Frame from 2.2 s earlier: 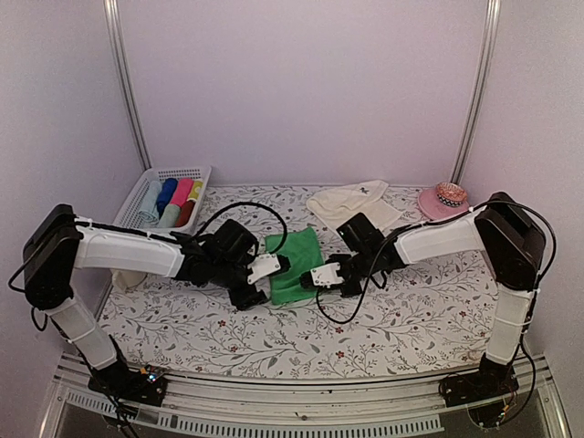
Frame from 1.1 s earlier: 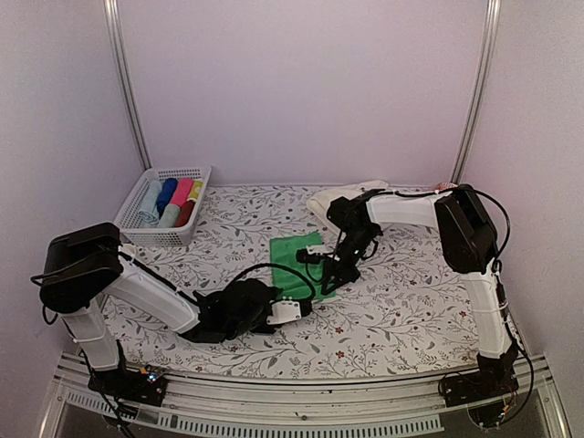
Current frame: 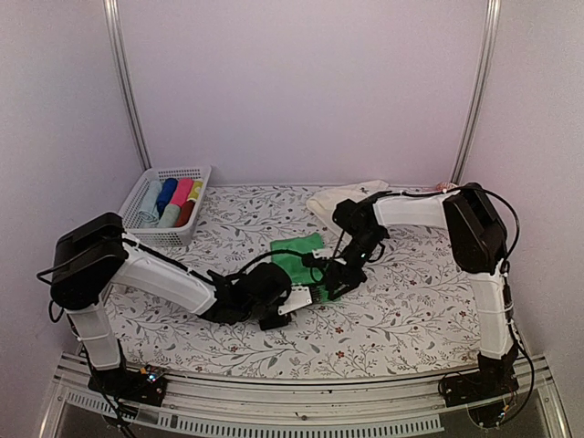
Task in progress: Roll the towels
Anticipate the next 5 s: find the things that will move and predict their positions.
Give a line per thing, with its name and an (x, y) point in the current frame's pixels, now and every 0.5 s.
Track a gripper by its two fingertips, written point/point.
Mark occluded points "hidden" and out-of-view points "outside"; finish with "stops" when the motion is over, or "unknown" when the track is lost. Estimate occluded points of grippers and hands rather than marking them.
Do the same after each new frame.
green towel: (302, 271) (306, 275) (301, 275) (301, 275) (298, 275) (301, 278) (303, 282) stops
robot's left gripper: (289, 304)/(290, 306) (290, 307)/(290, 309) (289, 307)/(289, 308) (289, 306)/(289, 307) (287, 303)/(288, 306) (261, 276)/(272, 297) (272, 291)/(278, 315) (285, 304)/(288, 325) (290, 312)/(291, 320) (290, 311)/(290, 314) (286, 308)/(287, 310)
robot's right gripper: (332, 299)/(330, 294) (349, 295)/(344, 283) (333, 302)/(327, 288) (330, 309)/(324, 295) (323, 298)/(320, 288) (318, 293)/(317, 291) (319, 304)/(319, 302) (324, 307)/(323, 306) (325, 307)/(324, 306) (336, 312)/(329, 301) (340, 310)/(332, 295)

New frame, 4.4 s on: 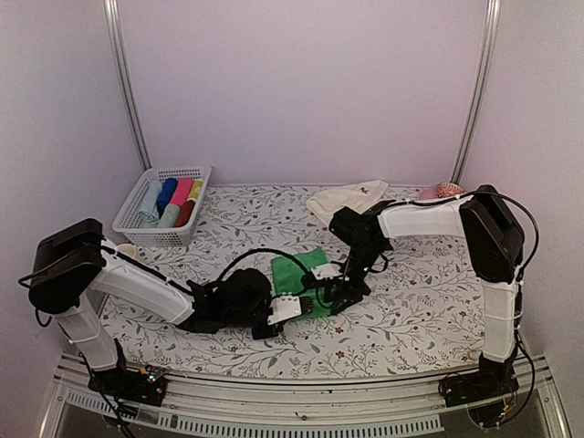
robot's left gripper: (290, 313)/(291, 316) (287, 307)/(287, 310) (287, 309)/(288, 311) (289, 307)/(290, 309) (287, 305)/(289, 310) (274, 293)/(282, 310) (273, 289)/(282, 314) (285, 303)/(289, 327) (294, 304)/(298, 327) (298, 314)/(299, 320) (300, 311)/(302, 316)
robot's right gripper: (333, 313)/(327, 303) (342, 311)/(334, 296) (330, 310)/(321, 294) (329, 316)/(321, 301) (326, 311)/(319, 296) (318, 299)/(317, 295) (318, 298)/(316, 295) (323, 306)/(322, 304) (326, 309)/(325, 307) (328, 310)/(325, 306) (337, 308)/(330, 297)

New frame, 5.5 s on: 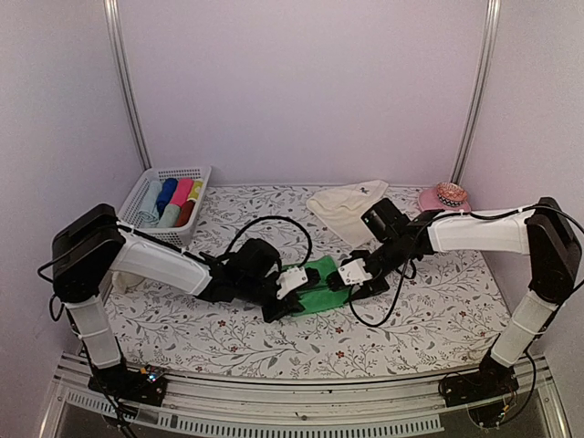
robot's left gripper: (300, 304)/(302, 309) (302, 301)/(304, 305) (301, 300)/(303, 304) (291, 290)/(298, 304) (271, 283)/(281, 305) (291, 296)/(298, 323) (296, 291)/(304, 318) (299, 295)/(305, 319) (303, 302)/(305, 311) (309, 303)/(312, 312) (308, 300)/(312, 309)
robot's right gripper: (345, 302)/(335, 284) (340, 309)/(329, 290) (336, 308)/(327, 289) (329, 299)/(323, 282) (324, 293)/(321, 286) (326, 298)/(322, 290) (327, 301)/(323, 294) (329, 304)/(325, 297) (333, 308)/(325, 295) (346, 303)/(336, 282) (348, 287)/(340, 264)

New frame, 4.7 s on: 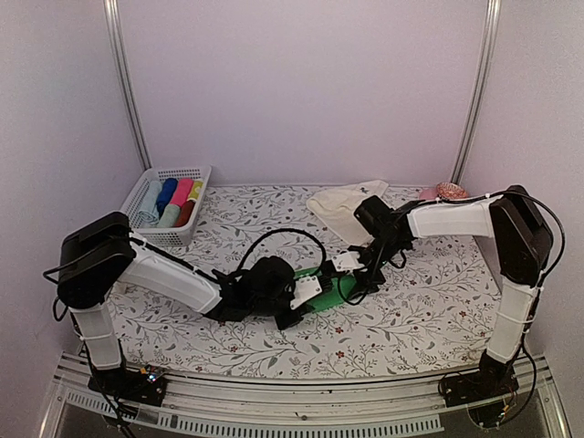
robot's left gripper: (308, 301)/(312, 310) (307, 297)/(311, 306) (310, 291)/(313, 297) (307, 287)/(310, 292) (299, 281)/(307, 291) (272, 274)/(286, 290) (278, 273)/(294, 288) (303, 278)/(317, 287) (321, 287)/(331, 294) (327, 295)/(336, 302) (328, 296)/(338, 304)
robot's right gripper: (348, 298)/(338, 277) (353, 287)/(345, 262) (357, 299)/(345, 273) (344, 304)/(334, 278) (333, 289)/(328, 274) (329, 285)/(326, 278) (335, 294)/(331, 288) (344, 303)/(339, 297) stops

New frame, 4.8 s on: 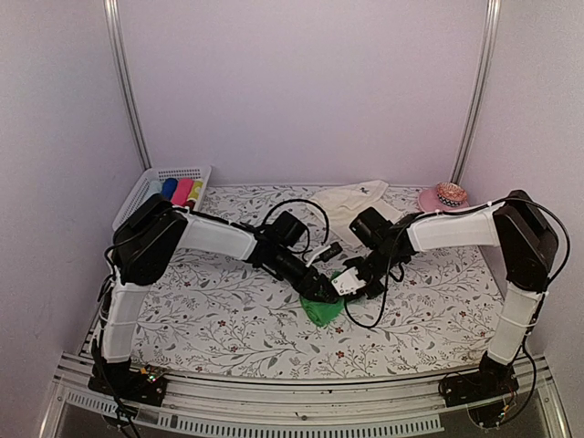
green towel: (328, 297) (328, 297) (327, 296) (321, 290) (286, 261) (195, 209) (149, 199) (141, 207) (145, 212) (149, 215) (150, 216)
robot's left gripper: (328, 295)/(337, 303) (329, 297)/(337, 305) (330, 303)/(331, 304) (324, 300)/(326, 301) (288, 268)/(292, 271) (186, 205)/(191, 206) (138, 201)/(143, 203) (137, 207)/(140, 209) (145, 214)/(149, 215) (150, 223)/(154, 224) (148, 227)/(152, 227)
robot's right gripper: (343, 302)/(339, 296) (343, 301)/(339, 295) (343, 300)/(340, 294) (346, 301)/(334, 272) (350, 260)/(348, 222) (350, 253)/(350, 216) (349, 254)/(350, 218) (348, 258)/(349, 222) stops

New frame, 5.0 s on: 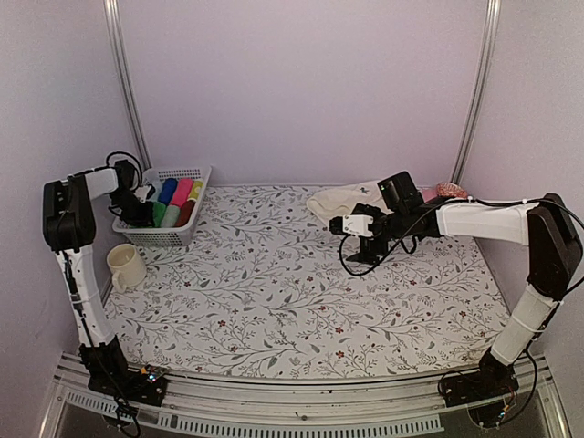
robot's left gripper: (148, 228)/(152, 228) (135, 223)/(151, 223) (132, 214)/(152, 215) (140, 211)/(158, 215) (142, 215)/(159, 219) (147, 223)/(157, 226) (153, 224)/(164, 224) (151, 231)/(167, 229) (136, 214)/(159, 213) (152, 209)/(169, 212) (150, 215)/(168, 218)

